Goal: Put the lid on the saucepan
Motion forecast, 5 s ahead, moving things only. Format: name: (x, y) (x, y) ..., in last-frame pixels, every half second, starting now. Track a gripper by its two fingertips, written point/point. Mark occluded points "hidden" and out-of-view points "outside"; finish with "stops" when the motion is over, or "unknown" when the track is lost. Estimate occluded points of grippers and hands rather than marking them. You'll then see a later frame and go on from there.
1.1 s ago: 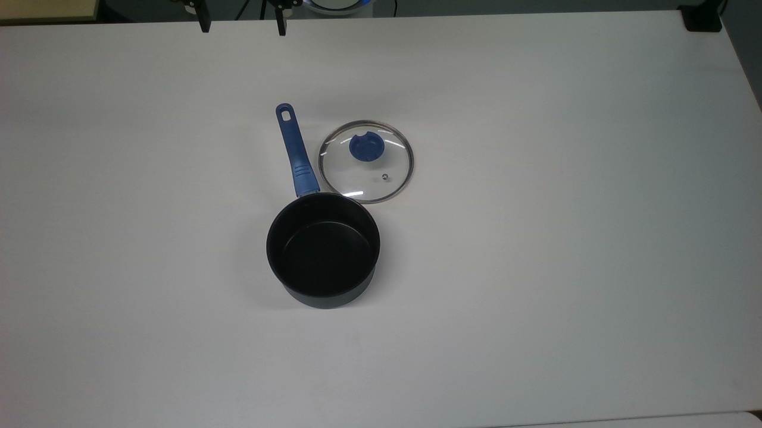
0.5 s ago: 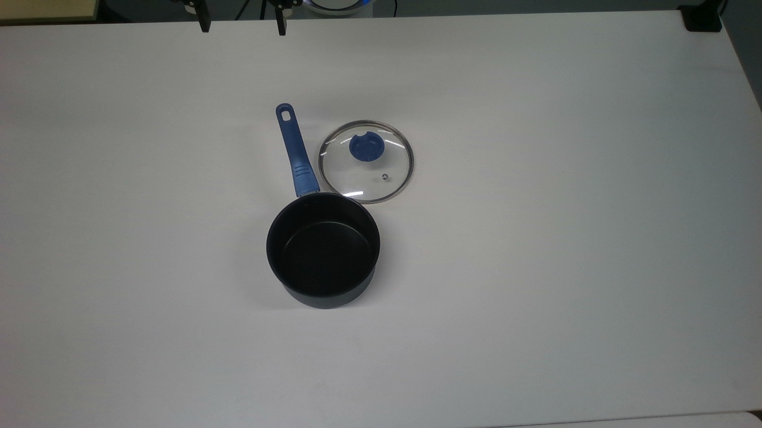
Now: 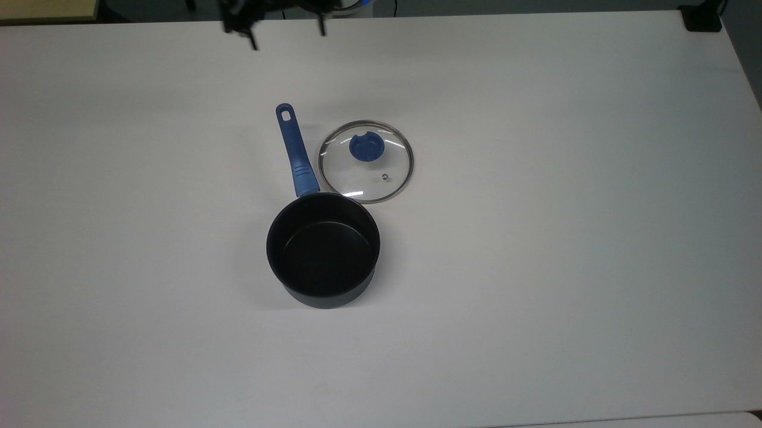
glass lid with blue knob: (366, 160) (366, 160) (366, 160) (366, 160) (366, 154) (357, 131) (333, 125) (303, 182) (324, 233) (333, 244) (333, 245)
gripper: (256, 47)/(317, 34) (335, 100)/(389, 93) (345, 146)/(394, 139) (351, 154)/(396, 146) (356, 155)/(389, 151) (345, 118)/(380, 111) (307, 103)/(348, 96) (272, 178)/(315, 176) (304, 224)/(345, 225) (311, 234)/(355, 236) (270, 187)/(334, 192)

